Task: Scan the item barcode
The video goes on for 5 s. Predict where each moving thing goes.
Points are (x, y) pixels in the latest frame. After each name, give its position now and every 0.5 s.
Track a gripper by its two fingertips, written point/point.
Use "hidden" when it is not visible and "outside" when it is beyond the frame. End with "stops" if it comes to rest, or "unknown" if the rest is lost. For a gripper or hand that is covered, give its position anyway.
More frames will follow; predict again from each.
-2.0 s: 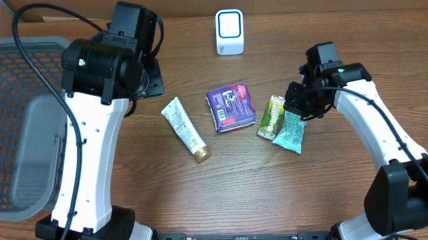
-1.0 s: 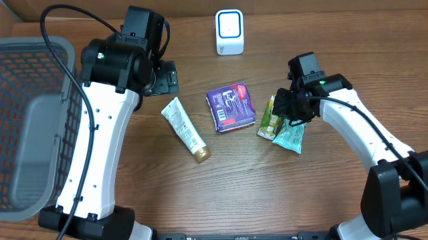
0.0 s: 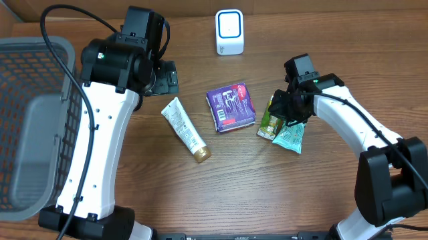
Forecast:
green and yellow snack pouch: (272, 117) (272, 117) (271, 119) (272, 120) (272, 120) (273, 121) (291, 126) (300, 135) stops
teal wipes packet: (291, 131) (291, 131) (291, 131) (292, 131) (292, 131) (292, 132) (304, 143) (313, 155) stops
robot's right gripper: (276, 114)/(276, 114) (275, 117)/(275, 117) (272, 119)/(273, 119) (275, 115)/(281, 117) (274, 96)/(285, 98) (269, 103)/(281, 104) (293, 114)/(305, 118) (302, 116)/(316, 120) (301, 132)/(316, 135) (303, 154)/(317, 157) (300, 154)/(314, 159)

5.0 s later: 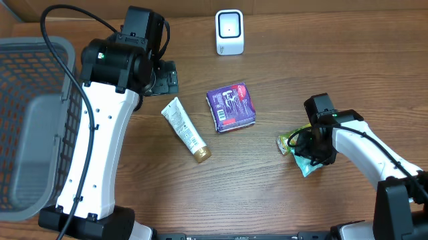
green and yellow snack pouch: (300, 137) (297, 133) (294, 130) (291, 127) (290, 127) (290, 127) (289, 125) (293, 121) (295, 118) stops
teal wipes packet: (314, 156) (311, 151) (308, 146) stops
robot's right gripper: (300, 154)/(314, 159) (293, 141)/(306, 145) (293, 101)/(312, 107) (290, 119)/(312, 126) (286, 120)/(306, 132) (284, 115)/(299, 128) (287, 117)/(296, 125) (298, 117)/(303, 127) (300, 99)/(310, 115) (303, 123)/(303, 124) (294, 135)/(294, 135)

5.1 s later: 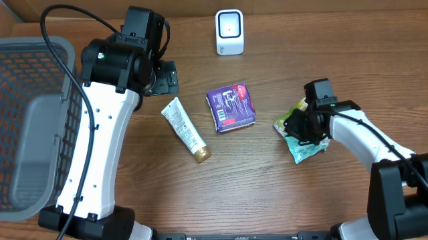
green and yellow snack pouch: (294, 117) (290, 111) (291, 111) (291, 111) (288, 110) (275, 108) (265, 111) (264, 111) (264, 111) (263, 113) (262, 114)
robot's left gripper: (125, 87)/(166, 82) (125, 87)/(166, 82) (125, 87)/(166, 82) (125, 87)/(166, 82) (125, 87)/(166, 82) (125, 87)/(166, 82) (125, 87)/(166, 82) (126, 82)/(167, 77) (98, 89)/(136, 75) (90, 90)/(129, 79) (90, 89)/(129, 79)
robot's right gripper: (290, 133)/(290, 133) (275, 100)/(278, 102) (274, 91)/(305, 87) (289, 119)/(311, 108) (294, 121)/(313, 111) (282, 120)/(292, 116) (271, 118)/(279, 118) (254, 124)/(272, 123) (260, 120)/(276, 121) (258, 125)/(272, 126) (260, 124)/(266, 125)

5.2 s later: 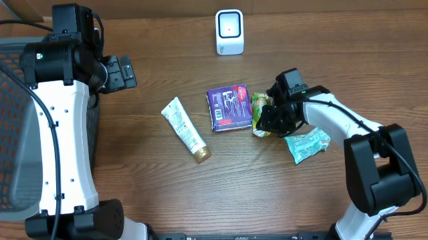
green and yellow snack pouch: (261, 115) (262, 98) (252, 70) (246, 55) (241, 65) hidden hidden hidden (246, 13) hidden hidden
robot's right gripper: (259, 128)/(264, 129) (264, 113)/(268, 113) (255, 84)/(256, 83) (256, 69)/(256, 69) (244, 69)/(248, 68) (253, 16)/(257, 15) (244, 9)/(246, 7) (256, 23)/(257, 21) (257, 26)/(258, 24) (256, 33)/(257, 31) (260, 29)/(263, 27)

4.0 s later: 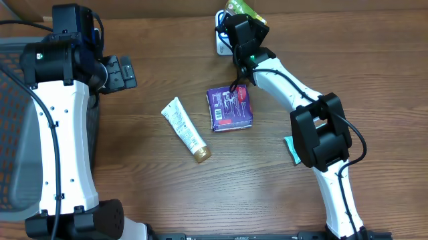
green and yellow snack pouch: (246, 13) hidden hidden hidden (358, 115) (356, 117) (356, 116) (356, 114) (356, 114) hidden hidden
teal wipes packet: (308, 143) (308, 143) (308, 143) (308, 143) (308, 143) (308, 143) (308, 143) (309, 140) (310, 129) stops
robot's right gripper: (257, 26)/(258, 24) (256, 33)/(257, 31) (260, 29)/(263, 27) (344, 62)/(346, 64) (352, 107)/(353, 109) (337, 95)/(356, 120) (321, 127)/(326, 132) (322, 149)/(325, 152) (309, 110)/(320, 116) (306, 106)/(306, 106) (305, 116)/(305, 116)

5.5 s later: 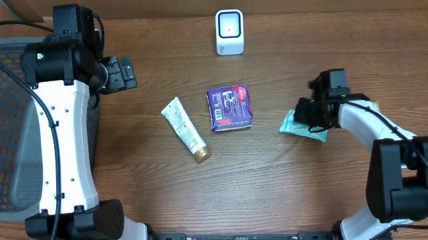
teal wipes packet: (304, 126) (292, 131) (292, 131) (292, 131) (284, 133) (276, 131) (275, 107) (265, 77) hidden hidden hidden
robot's right gripper: (294, 118)/(294, 118) (284, 104)/(293, 106) (301, 120)/(322, 126) (294, 126)/(313, 129) (290, 130)/(298, 133) (287, 135)/(287, 135) (292, 96)/(292, 96) (284, 69)/(284, 69) (263, 53)/(263, 53) (250, 56)/(250, 56) (251, 14)/(251, 14)

